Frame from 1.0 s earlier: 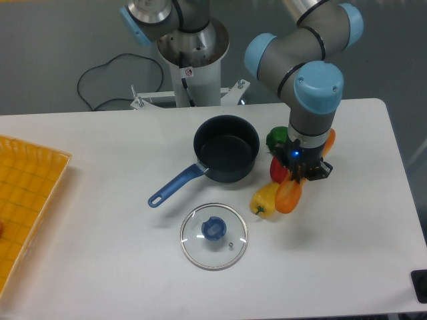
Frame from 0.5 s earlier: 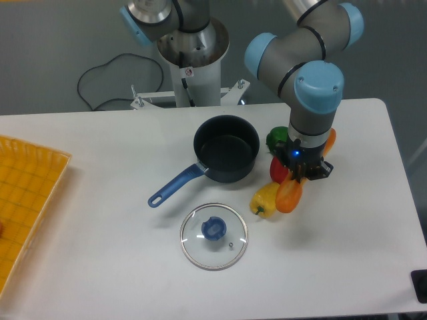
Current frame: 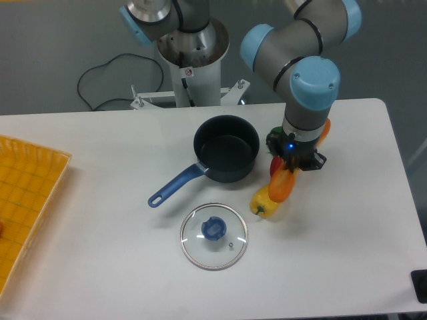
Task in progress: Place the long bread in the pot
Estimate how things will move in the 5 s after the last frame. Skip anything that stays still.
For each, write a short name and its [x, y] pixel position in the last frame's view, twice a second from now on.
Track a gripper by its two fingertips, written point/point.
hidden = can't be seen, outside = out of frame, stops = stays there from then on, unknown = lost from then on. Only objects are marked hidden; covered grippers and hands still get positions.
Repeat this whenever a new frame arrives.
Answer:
long orange bread: [300, 161] [282, 135] [266, 116] [257, 108] [253, 113] [252, 116] [249, 121] [247, 124] stops
gripper: [291, 169]/[291, 169] [269, 146]/[269, 145] [254, 125]/[253, 124] [247, 122]/[246, 121] [246, 130]/[244, 129] [245, 134]/[242, 133] [244, 141]/[238, 139] [244, 145]/[234, 142] [245, 148]/[231, 143] [246, 150]/[230, 144] [250, 164]/[221, 153]

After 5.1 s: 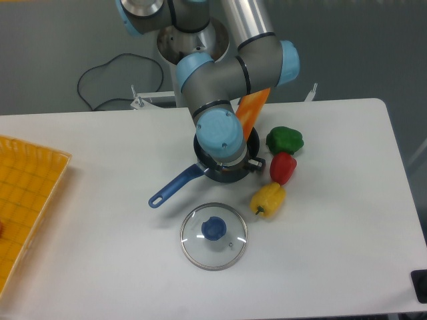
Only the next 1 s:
gripper: [254, 168]/[222, 157] [267, 187]/[230, 176] [287, 192]/[250, 177]

